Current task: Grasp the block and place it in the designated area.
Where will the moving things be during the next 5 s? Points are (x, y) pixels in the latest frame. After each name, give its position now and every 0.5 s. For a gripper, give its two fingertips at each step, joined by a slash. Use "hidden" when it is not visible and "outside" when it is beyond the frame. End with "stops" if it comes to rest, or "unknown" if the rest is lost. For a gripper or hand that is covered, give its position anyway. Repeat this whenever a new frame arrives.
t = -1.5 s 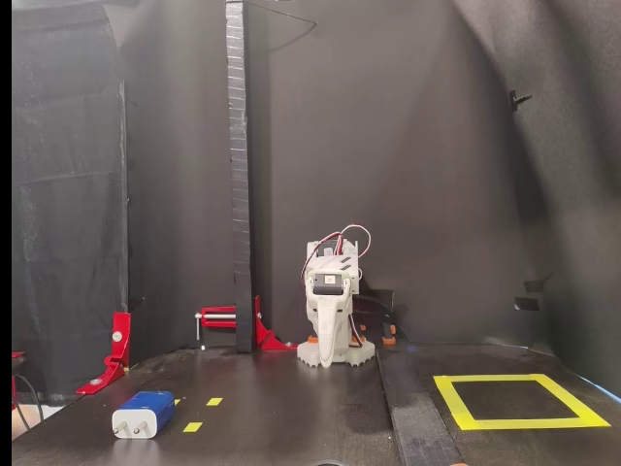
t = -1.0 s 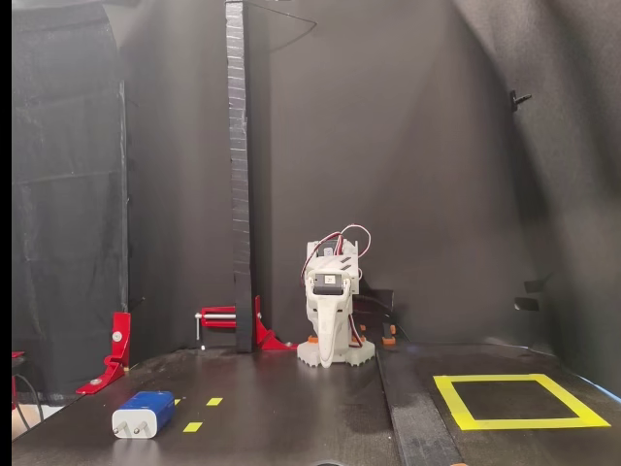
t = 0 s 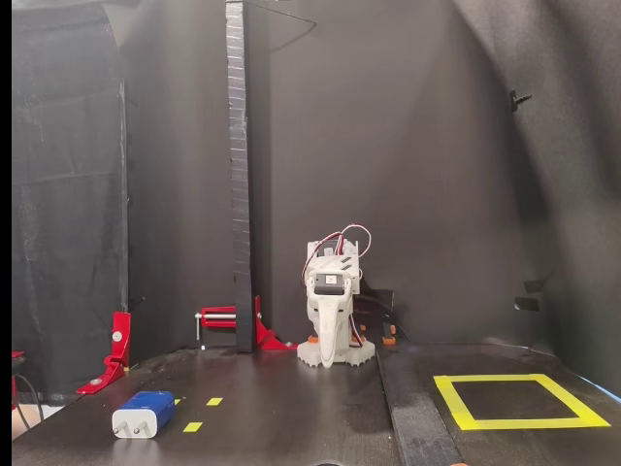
gripper: (329, 366)/(329, 366) (330, 356)/(330, 356) (325, 285)/(325, 285) (318, 239)/(318, 239) (274, 249)/(274, 249) (209, 268)/(209, 268) (187, 265)/(187, 265) (168, 260)/(168, 260) (105, 274)/(105, 274) (111, 311)/(111, 311) (139, 337)/(139, 337)

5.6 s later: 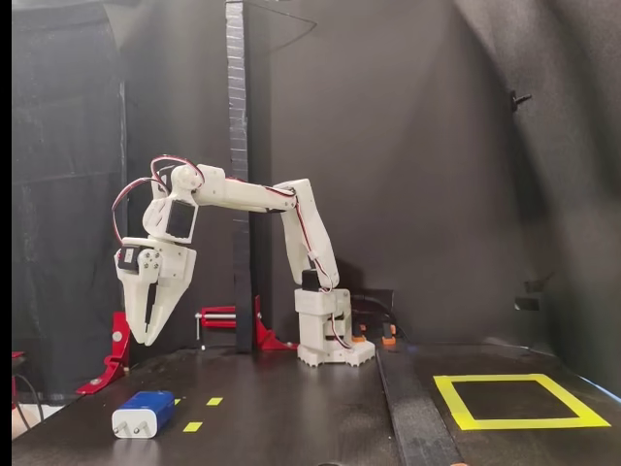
gripper: (145, 344)/(145, 344) (125, 342)/(125, 342) (132, 343)/(132, 343) (144, 345)/(144, 345) (138, 346)/(151, 348) (129, 349)/(189, 359) (125, 369)/(186, 377) (116, 401)/(178, 408) (119, 421)/(181, 425) (119, 424)/(181, 429) (119, 429)/(160, 432)

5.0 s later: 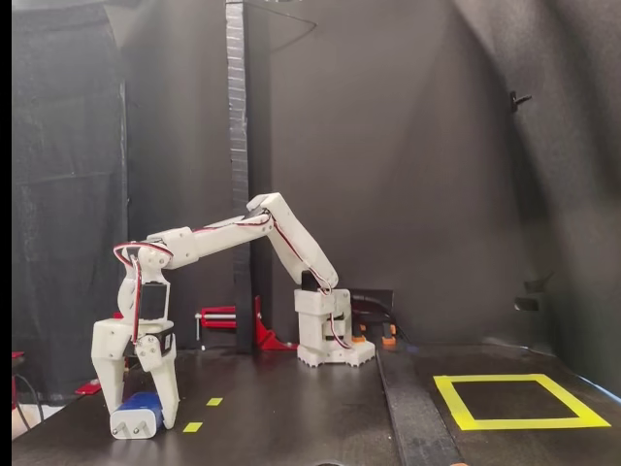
blue and white charger block: (140, 415) (137, 416) (141, 405) (152, 370) (166, 335) (180, 326) (222, 331) (304, 335) (387, 332) (461, 325) (485, 323)
gripper: (119, 429)/(160, 432) (118, 432)/(159, 434) (126, 424)/(166, 425) (132, 385)/(171, 388) (153, 342)/(191, 345) (160, 337)/(197, 339) (196, 344)/(236, 346) (283, 351)/(326, 352) (369, 348)/(414, 349) (440, 340)/(483, 340) (464, 335)/(503, 336)

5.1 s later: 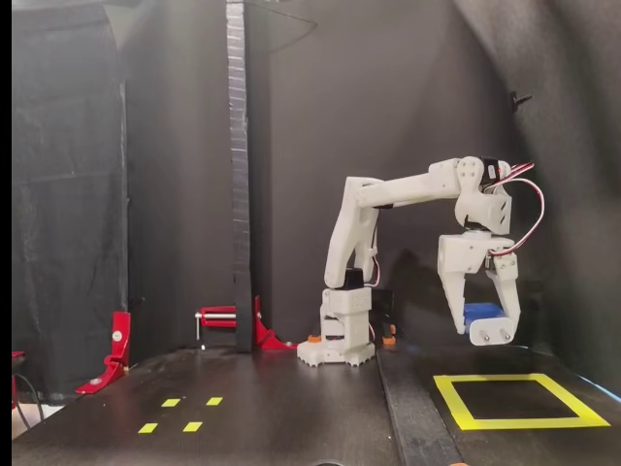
blue and white charger block: (487, 323) (491, 342) (494, 361) (497, 377) (496, 381) stops
gripper: (465, 336)/(504, 337) (464, 335)/(503, 337) (472, 358)/(510, 360) (472, 392)/(510, 396) (471, 401)/(508, 405) (470, 399)/(521, 405) (469, 396)/(534, 404) (468, 366)/(534, 371) (460, 321)/(526, 322) (459, 327)/(495, 327) (460, 325)/(461, 325)

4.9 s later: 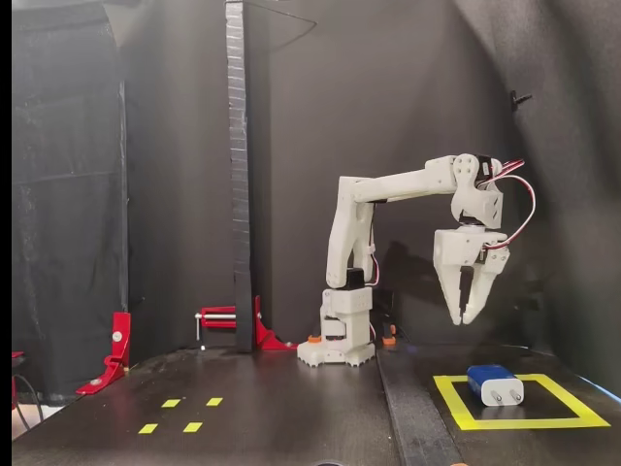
gripper: (460, 325)/(462, 325) (468, 326)/(468, 326) (463, 326)/(463, 326) (445, 333)/(445, 333) (355, 348)/(355, 348) (302, 351)/(302, 351) (295, 318)/(295, 318) (289, 285)/(289, 285) (304, 281)/(304, 281) (313, 303)/(313, 303) (318, 324)/(318, 324)

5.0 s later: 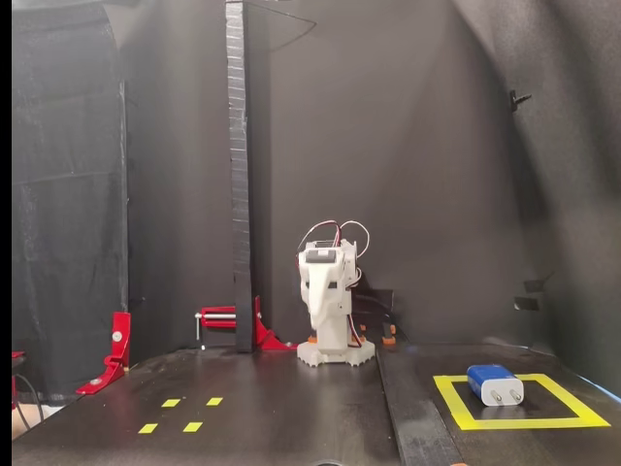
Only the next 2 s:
gripper: (318, 324)/(318, 324) (330, 356)/(330, 356) (331, 366)/(331, 366) stops

